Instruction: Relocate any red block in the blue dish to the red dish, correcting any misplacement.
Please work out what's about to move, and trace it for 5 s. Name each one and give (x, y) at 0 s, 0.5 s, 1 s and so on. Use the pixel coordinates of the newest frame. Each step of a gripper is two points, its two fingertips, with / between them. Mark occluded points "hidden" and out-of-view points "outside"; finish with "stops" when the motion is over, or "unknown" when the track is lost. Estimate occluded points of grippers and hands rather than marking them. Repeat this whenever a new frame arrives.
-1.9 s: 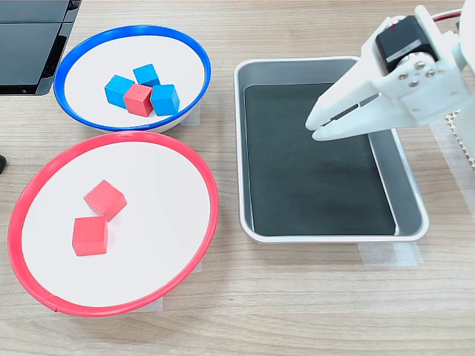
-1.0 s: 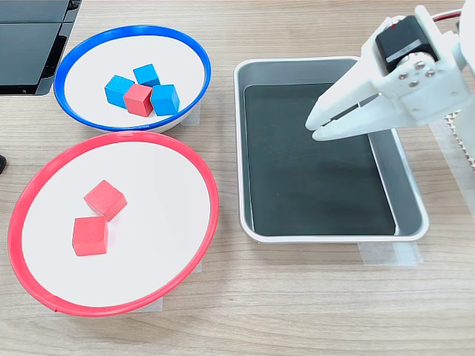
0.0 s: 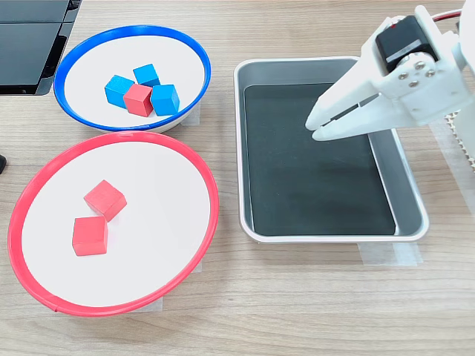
white robot gripper: (308, 127)/(314, 137) (308, 127)/(314, 137) (308, 127)/(314, 137) (275, 72)/(282, 80) (213, 36)/(224, 38) (140, 45)/(168, 34) (130, 72)/(158, 59) (118, 93)/(148, 76) (117, 96)/(147, 79) (123, 98)/(152, 81) (128, 101)/(155, 83)

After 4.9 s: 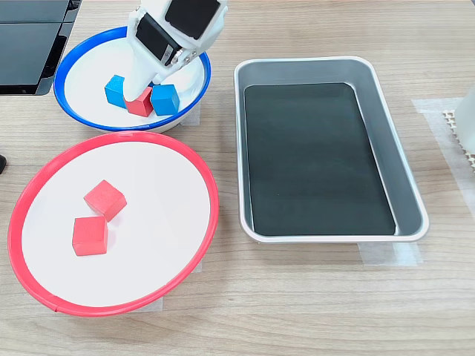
red block: (138, 100) (139, 100) (140, 101) (126, 94) (113, 87) (140, 138) (148, 182) (138, 207) (135, 217) (134, 223) (134, 229)
white robot gripper: (128, 99)/(156, 82) (128, 105)/(153, 88) (127, 111)/(151, 93) (109, 105)/(139, 89) (91, 98)/(127, 85) (123, 152)/(154, 132) (131, 198)/(161, 174) (119, 224)/(150, 200) (112, 229)/(145, 205) (106, 231)/(142, 205) (100, 232)/(139, 204)

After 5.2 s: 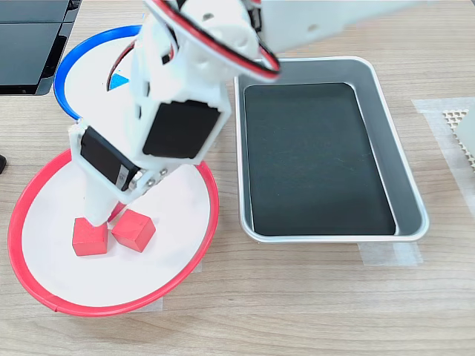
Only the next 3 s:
white robot gripper: (95, 224)/(134, 194) (134, 123)/(157, 116) (179, 40)/(188, 54) (266, 75)/(272, 88) (305, 107)/(309, 119) (312, 126)/(317, 136) (313, 133)/(319, 142)

